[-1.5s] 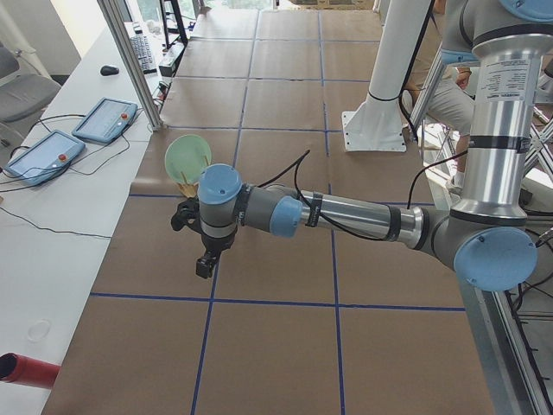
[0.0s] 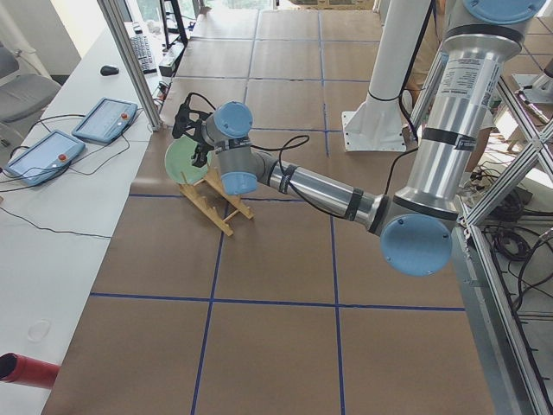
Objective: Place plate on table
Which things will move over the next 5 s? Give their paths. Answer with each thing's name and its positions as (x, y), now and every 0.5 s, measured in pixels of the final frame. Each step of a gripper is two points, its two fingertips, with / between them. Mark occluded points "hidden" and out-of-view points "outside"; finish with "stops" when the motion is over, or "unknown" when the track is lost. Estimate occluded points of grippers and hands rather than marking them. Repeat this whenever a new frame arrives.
light green plate: (188, 159) (188, 159) (188, 159) (188, 159) (188, 159) (188, 159) (188, 159) (187, 158) (184, 150) (181, 141) (182, 134)
black robot gripper: (196, 167)/(200, 163) (193, 146)/(198, 144) (184, 150)/(189, 147) (174, 156)/(179, 153) (173, 155)/(178, 152) (173, 153)/(178, 150) (173, 153)/(177, 150) (174, 152)/(176, 150) (173, 142)/(175, 140) (172, 132)/(174, 130) (174, 123)/(177, 121)

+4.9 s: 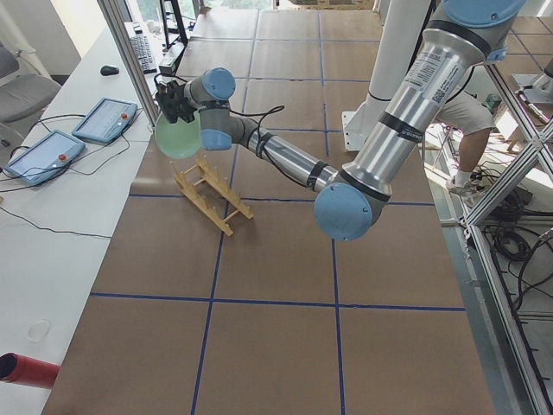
light green plate: (179, 134) (212, 138) (245, 142) (264, 147) (271, 155) (277, 162) stops
black robot gripper: (171, 123)/(174, 121) (204, 123)/(206, 122) (237, 124)/(239, 124) (257, 128)/(260, 127) (265, 136)/(269, 133) (273, 142)/(278, 138) (267, 137)/(272, 133) (226, 186)/(230, 182) (212, 231)/(216, 227) (219, 272)/(223, 267) (226, 308)/(229, 303)

